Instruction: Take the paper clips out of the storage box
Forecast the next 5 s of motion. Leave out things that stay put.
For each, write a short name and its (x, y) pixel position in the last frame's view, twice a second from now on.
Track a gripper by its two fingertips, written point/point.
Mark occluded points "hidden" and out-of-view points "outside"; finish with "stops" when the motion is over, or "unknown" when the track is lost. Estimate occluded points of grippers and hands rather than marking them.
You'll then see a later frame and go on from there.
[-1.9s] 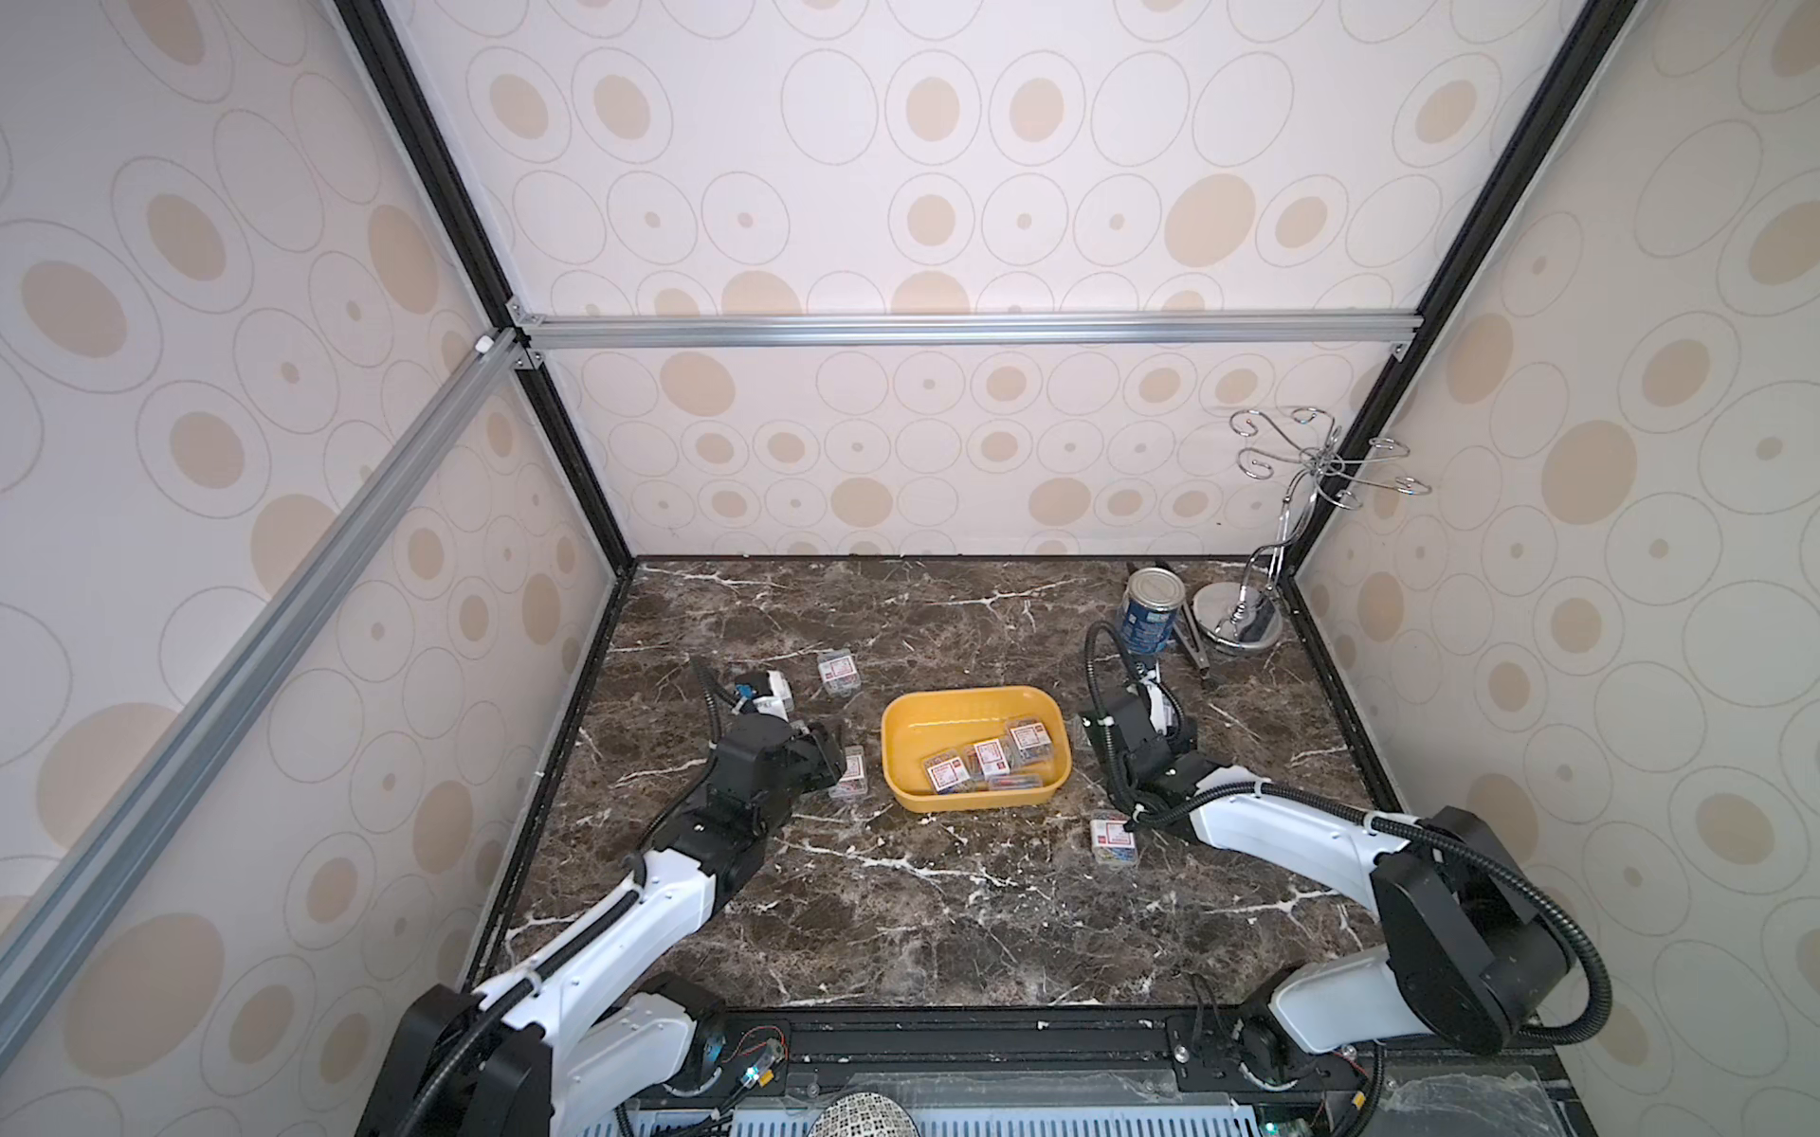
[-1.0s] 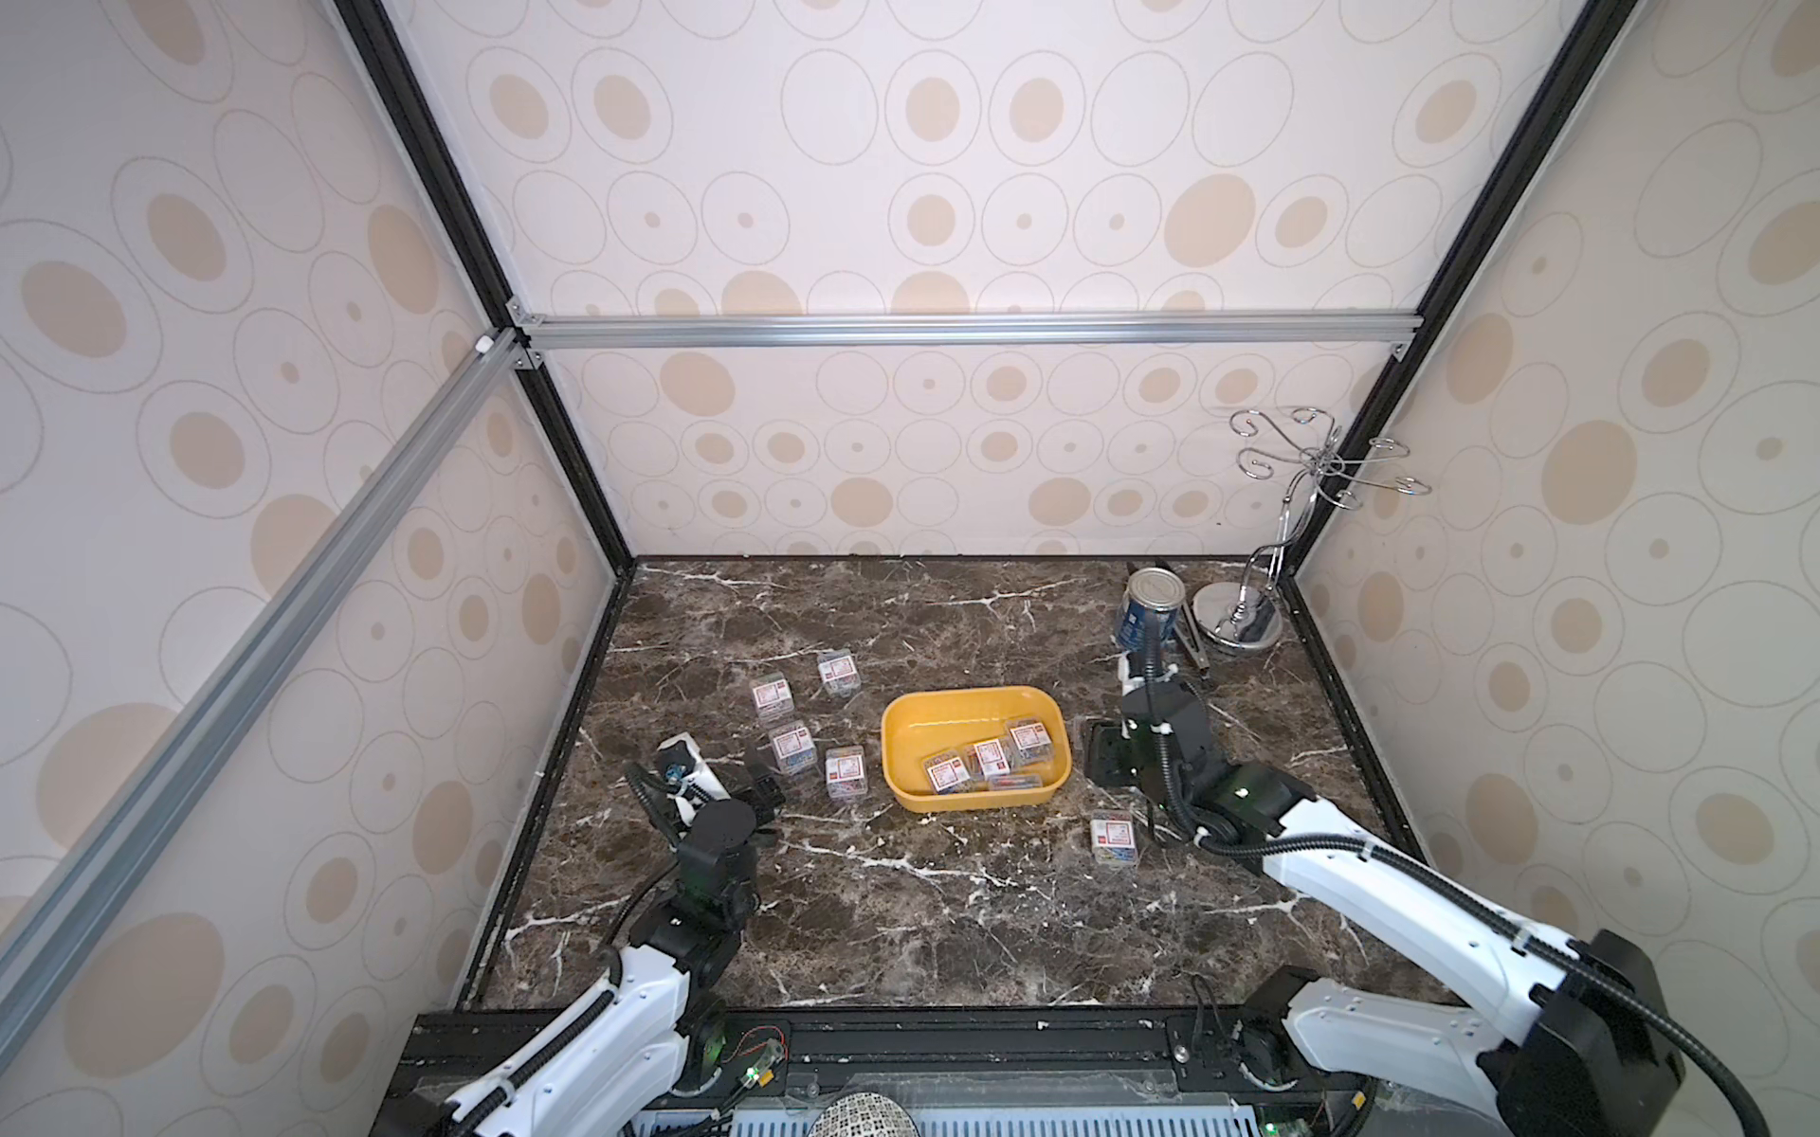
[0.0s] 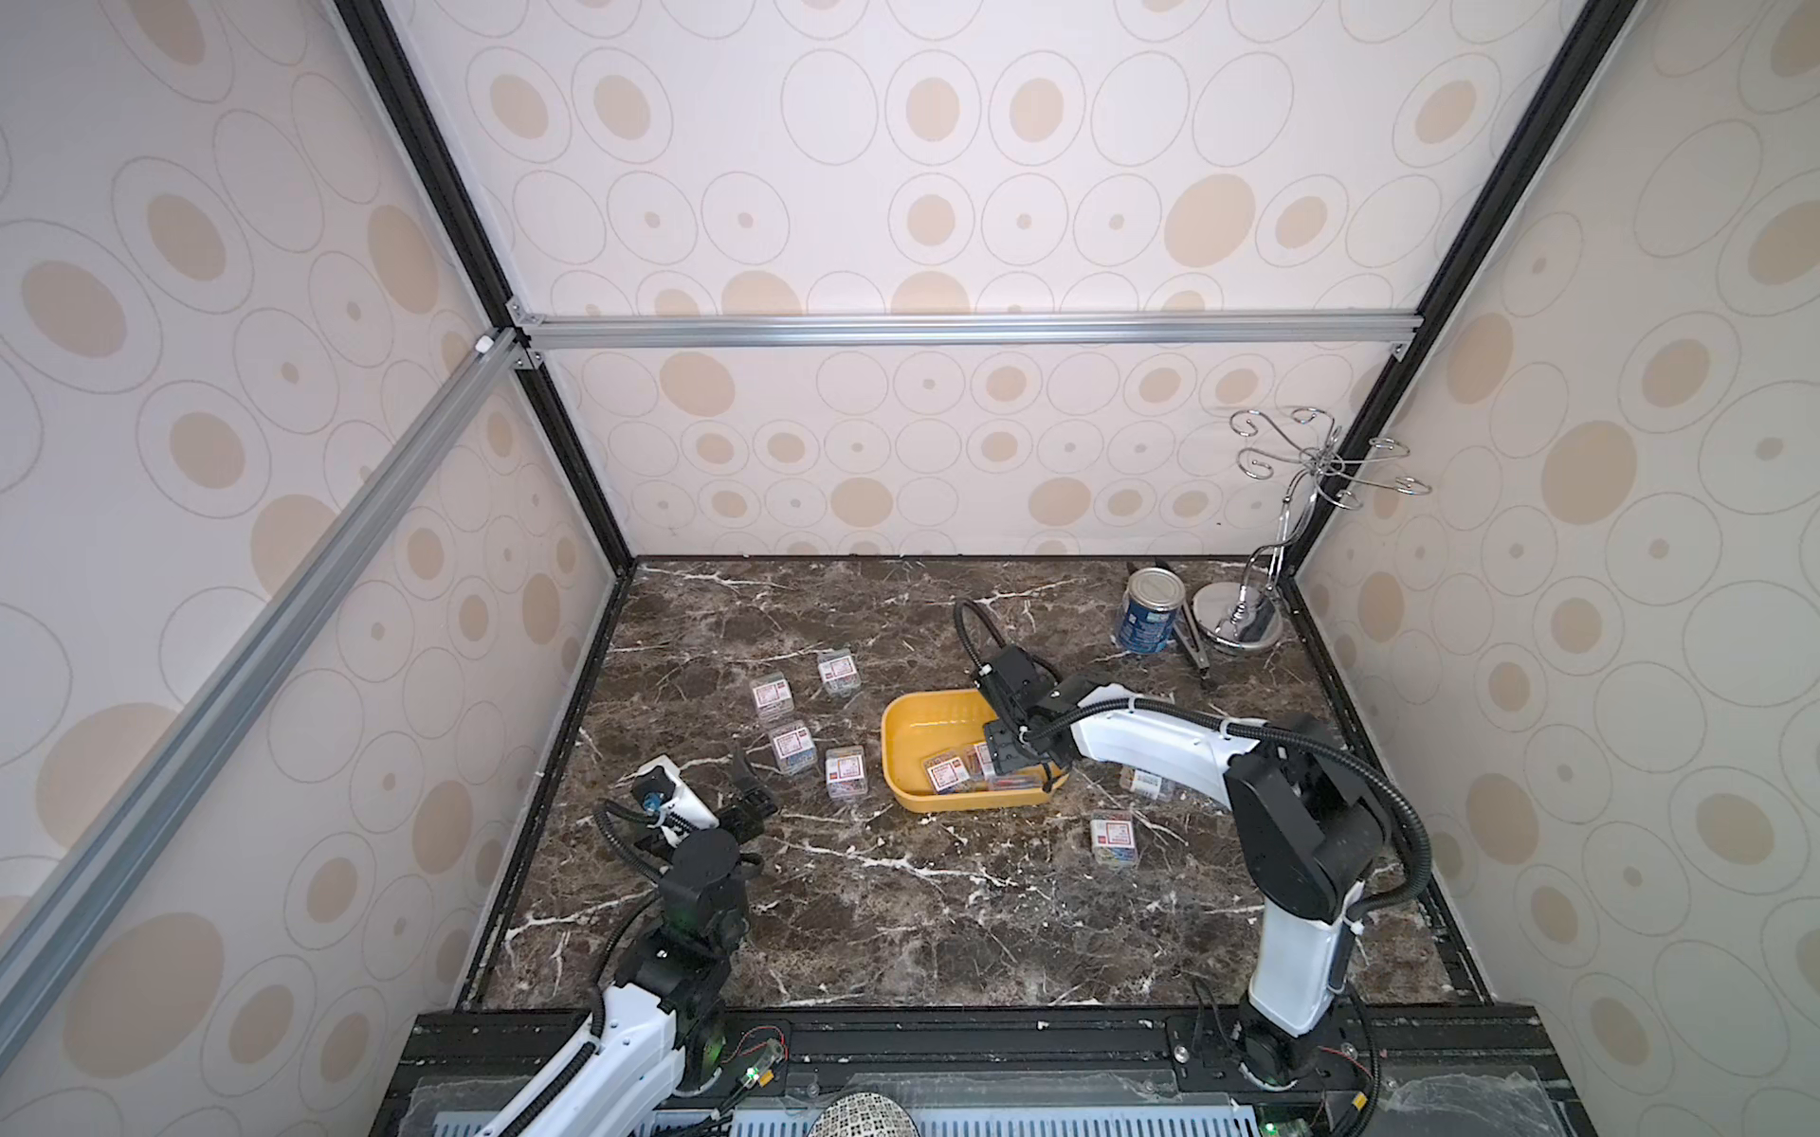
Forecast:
right gripper: (1001, 770)/(990, 731) (995, 759)/(985, 718) (992, 753)/(984, 711) (986, 781)/(977, 736) (983, 788)/(974, 743) (990, 777)/(983, 732) (996, 775)/(990, 728) (1007, 794)/(1002, 745) (1023, 823)/(1017, 775) (1035, 847)/(1029, 799) (1044, 858)/(1038, 812)

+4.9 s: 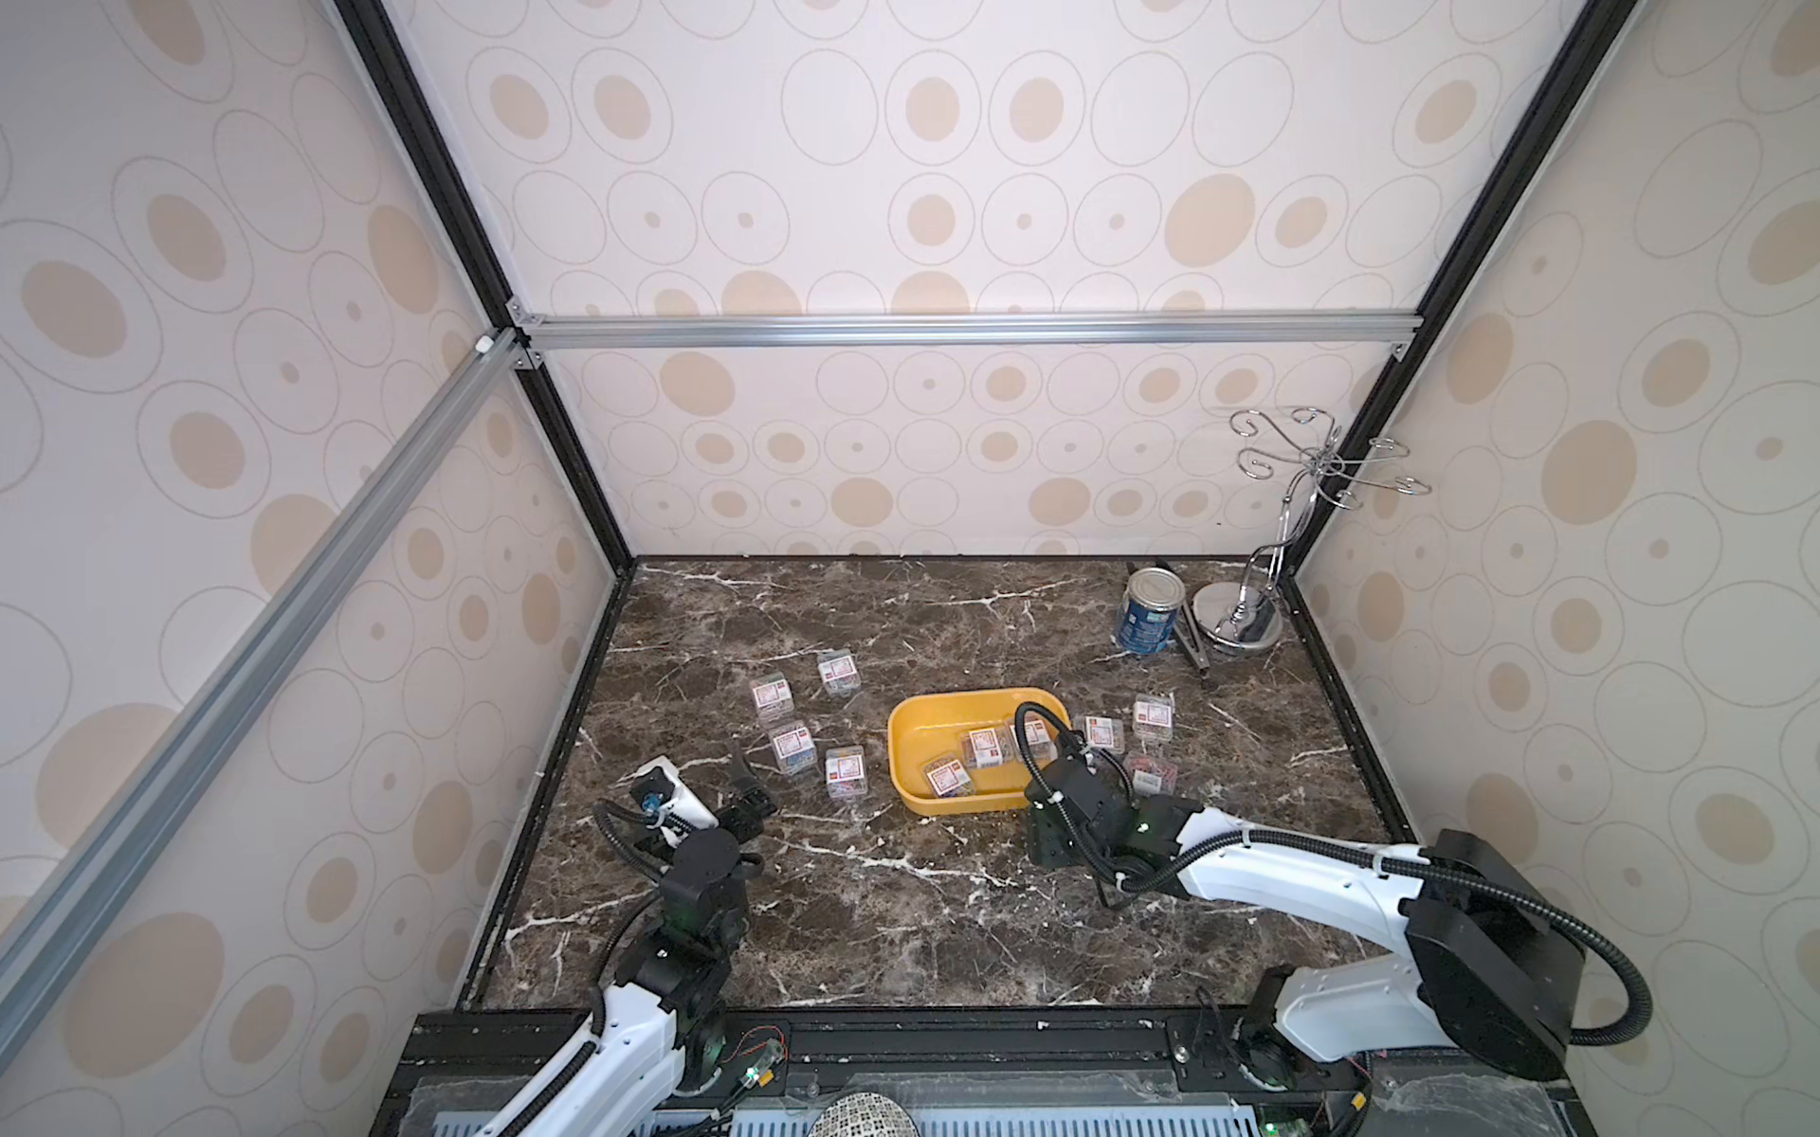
left gripper: (739, 762)/(773, 804) (739, 762)/(773, 804) (741, 764)/(775, 804) (744, 765)/(777, 804) (747, 766)/(780, 804) (751, 767)/(782, 804) (763, 753)/(792, 790) (775, 739)/(802, 776) (830, 726)/(852, 762) (951, 716)/(964, 750) (987, 719)/(997, 752)
right gripper: (1044, 858)/(1038, 813) (1044, 856)/(1038, 810) (1051, 836)/(1049, 791) (1046, 814)/(1045, 767) (1022, 788)/(1019, 739) (998, 762)/(992, 711) (1051, 762)/(1045, 714) (1103, 762)/(1097, 717) (1134, 762)/(1128, 719) stops

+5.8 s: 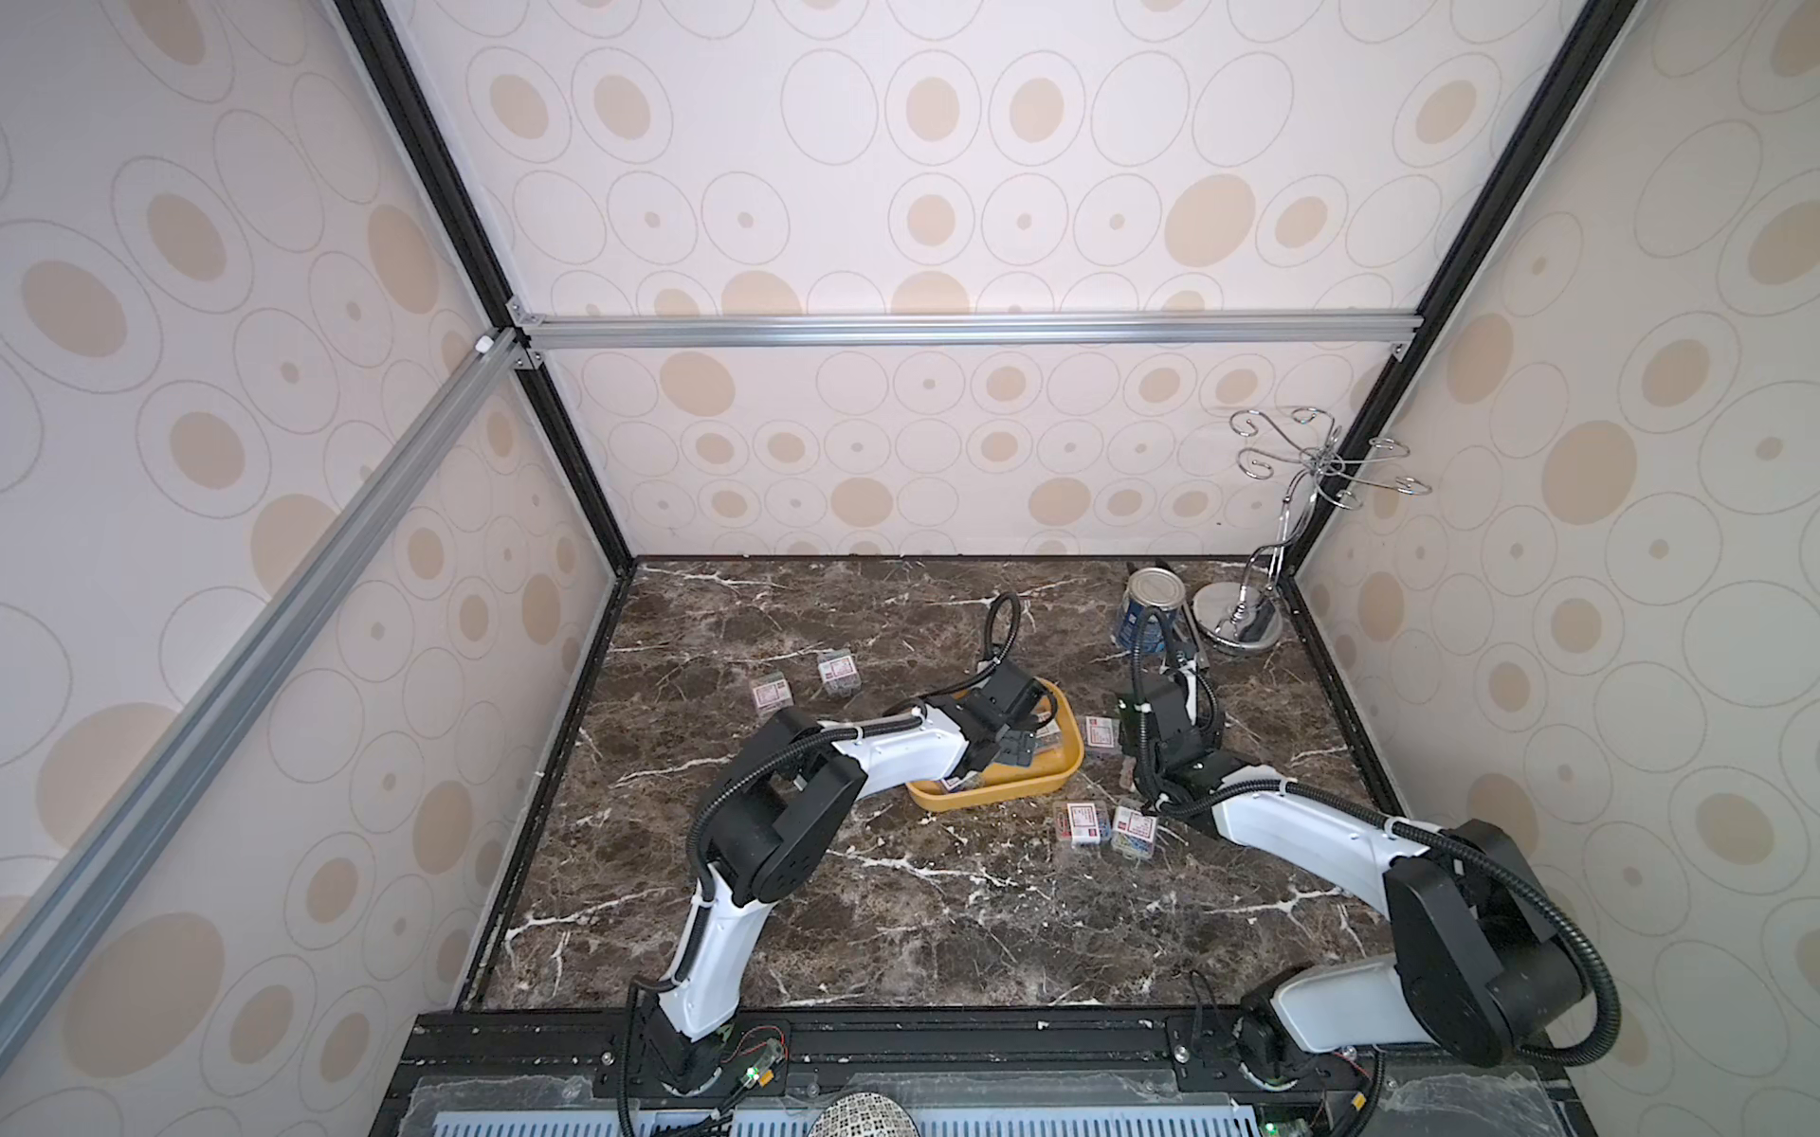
left gripper: (1010, 731)/(1018, 762) (991, 742)/(997, 776) (975, 736)/(981, 765) (978, 738)/(987, 766) (979, 737)/(988, 766) (953, 728)/(963, 757) (877, 725)/(888, 753) (844, 726)/(855, 754) (856, 728)/(867, 756) (862, 697)/(875, 735) (870, 662)/(884, 708)

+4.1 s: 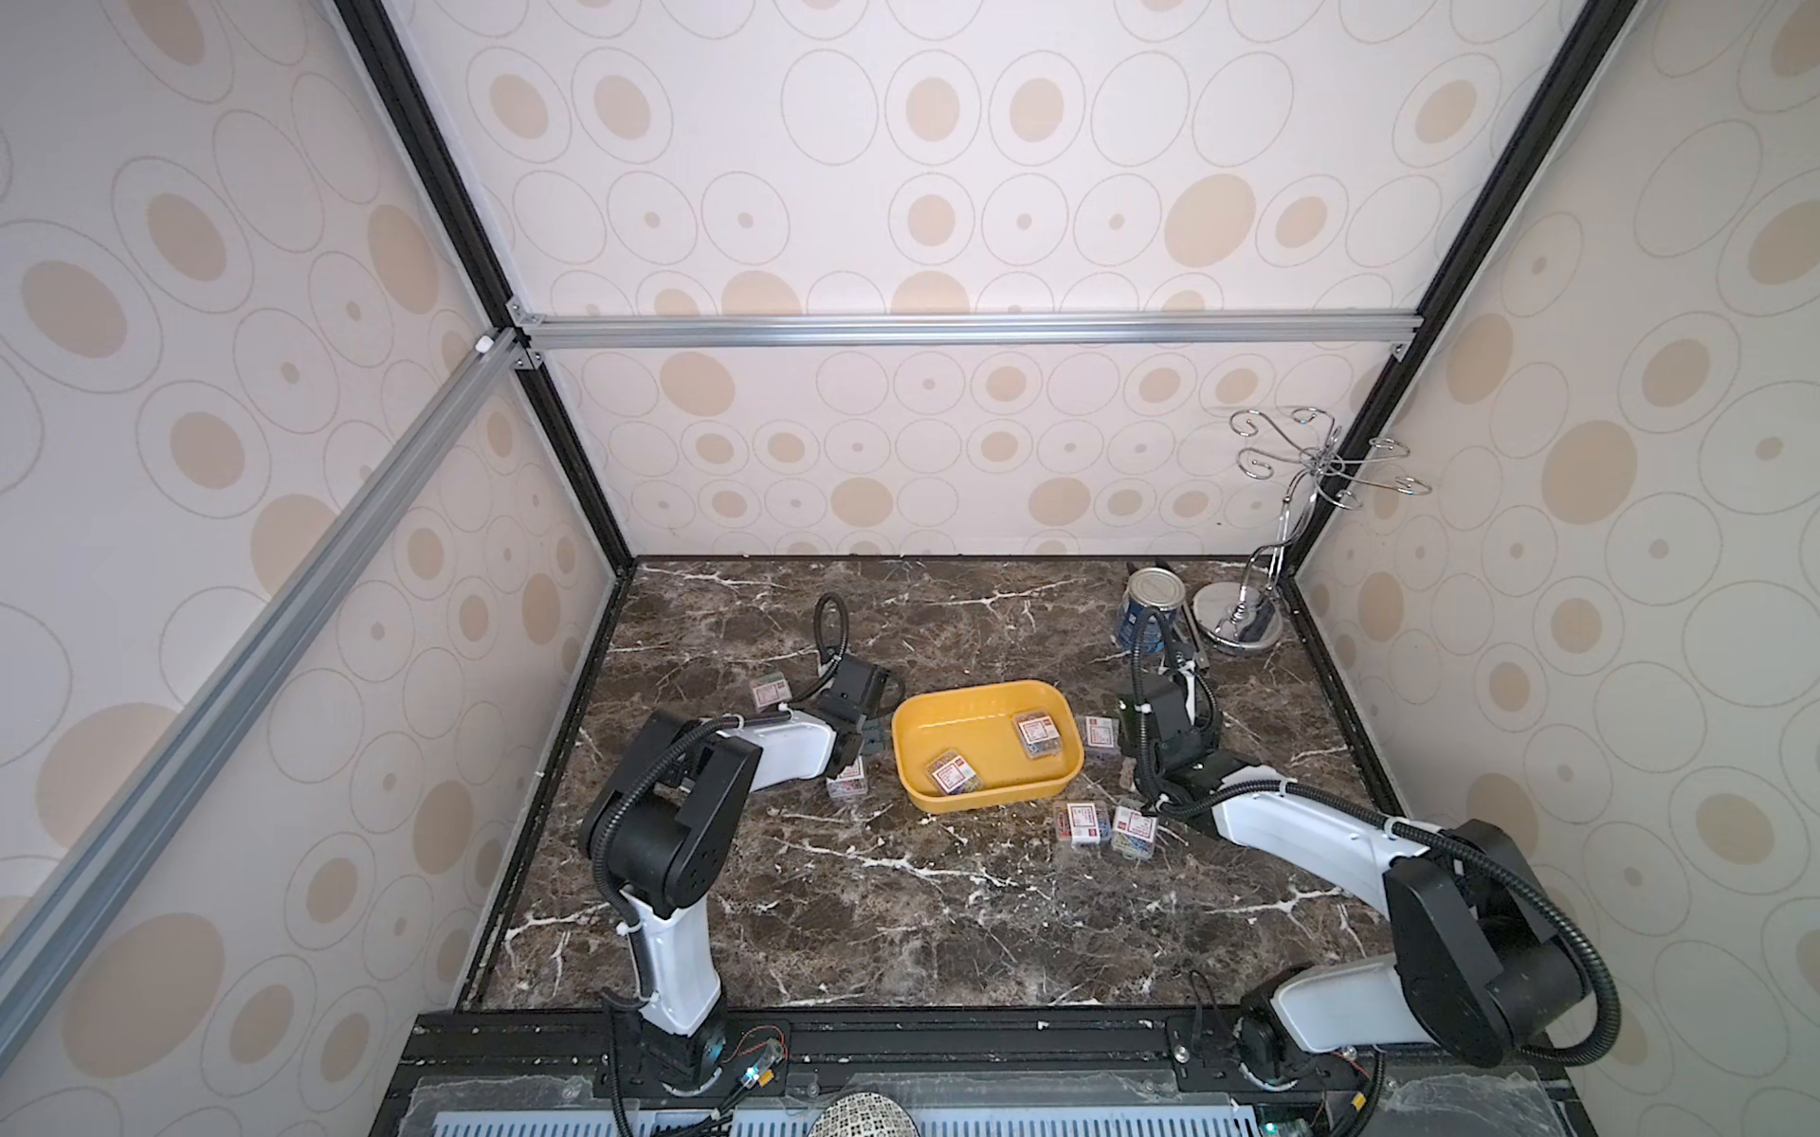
left gripper: (856, 725)/(867, 756) (864, 690)/(877, 729) (864, 667)/(879, 712) (839, 685)/(856, 731) (830, 691)/(849, 735) (786, 719)/(813, 758) stops
right gripper: (1129, 759)/(1123, 716) (1129, 759)/(1123, 716) (1128, 758)/(1123, 716) (1126, 758)/(1122, 715) (1119, 769)/(1118, 723) (1081, 778)/(1079, 728) (1044, 759)/(1038, 708) (1001, 765)/(992, 716) (992, 762)/(984, 716) stops

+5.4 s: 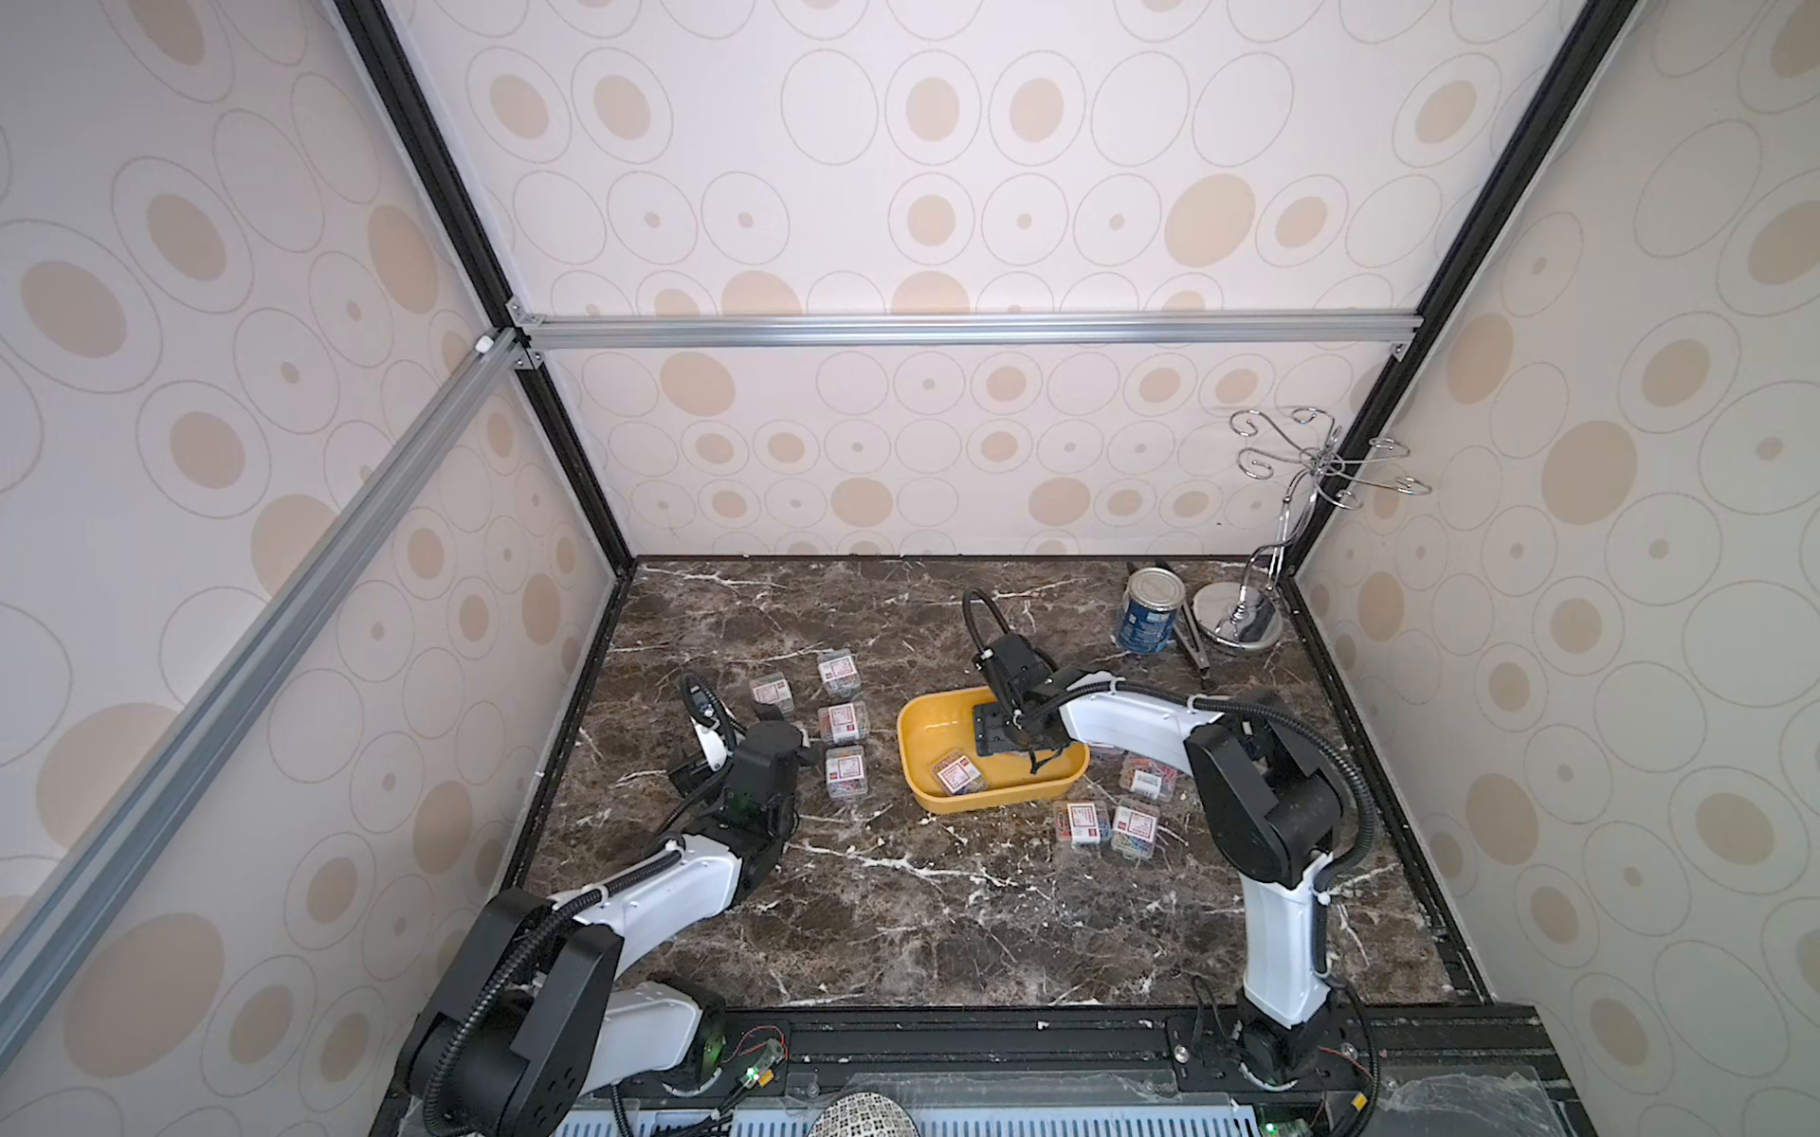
left gripper: (779, 728)/(816, 753) (779, 728)/(816, 753) (779, 728)/(816, 753) (778, 728)/(815, 754) (777, 728)/(814, 756) (776, 728)/(813, 756) (776, 728)/(813, 756) (768, 723)/(806, 754) (755, 716)/(794, 750) (742, 708)/(781, 746) (757, 704)/(793, 744)
right gripper: (984, 753)/(978, 708) (991, 749)/(985, 708) (1004, 740)/(998, 696) (1039, 745)/(1035, 700) (1089, 759)/(1088, 716) (1099, 769)/(1100, 725) (1091, 778)/(1094, 733) (1078, 771)/(1081, 725) (1059, 754)/(1062, 707) (1040, 737)/(1043, 689) (1029, 742)/(1030, 694)

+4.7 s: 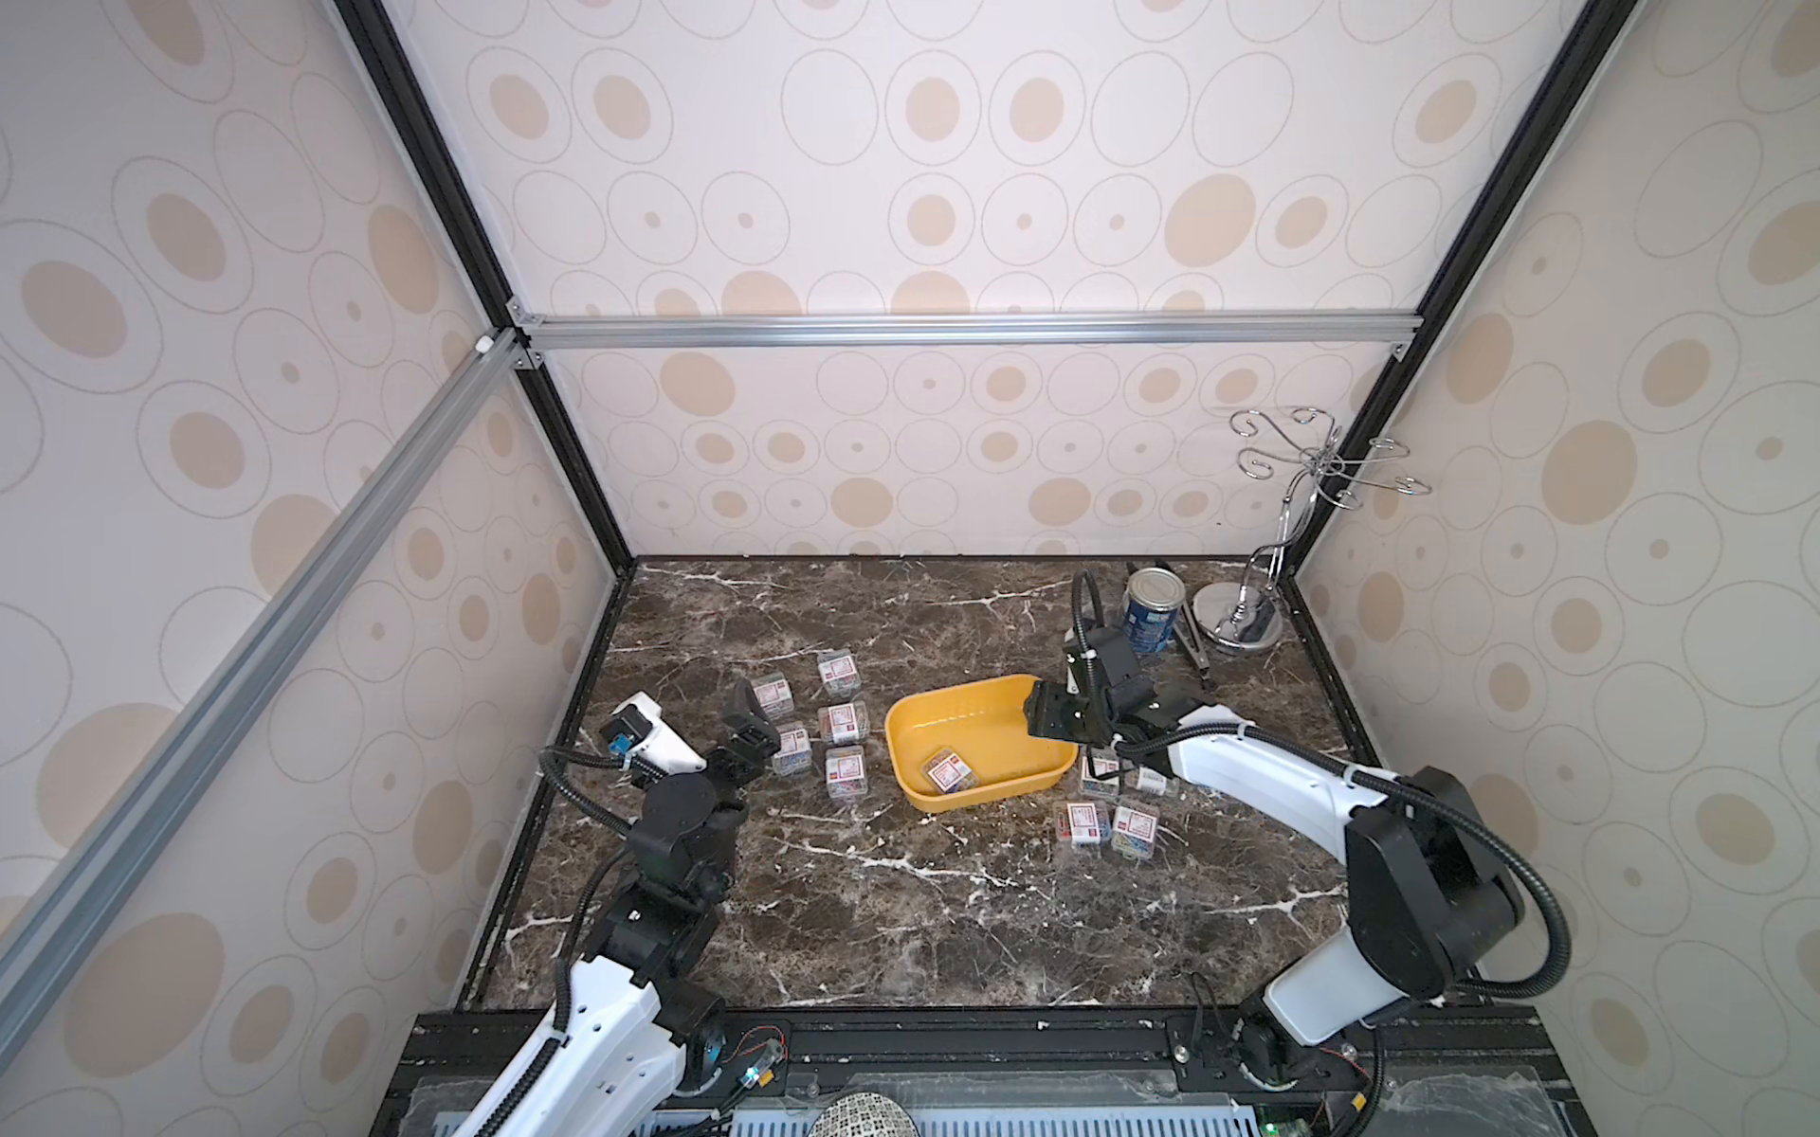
left gripper: (737, 705)/(776, 745) (771, 704)/(805, 743) (805, 702)/(833, 742) (855, 708)/(873, 748) (895, 712)/(904, 752) (889, 707)/(900, 747) (863, 709)/(877, 748) (824, 715)/(842, 754) (784, 721)/(806, 761) (781, 713)/(804, 754) (787, 701)/(810, 745)
right gripper: (1032, 731)/(1035, 682) (1027, 750)/(1027, 702) (1021, 770)/(1018, 722) (1037, 756)/(1039, 709) (1049, 748)/(1055, 702) (1049, 762)/(1053, 714) (1030, 770)/(1031, 722) (997, 774)/(995, 726) (965, 778)/(960, 730) (956, 772)/(953, 724) (954, 764)/(953, 716)

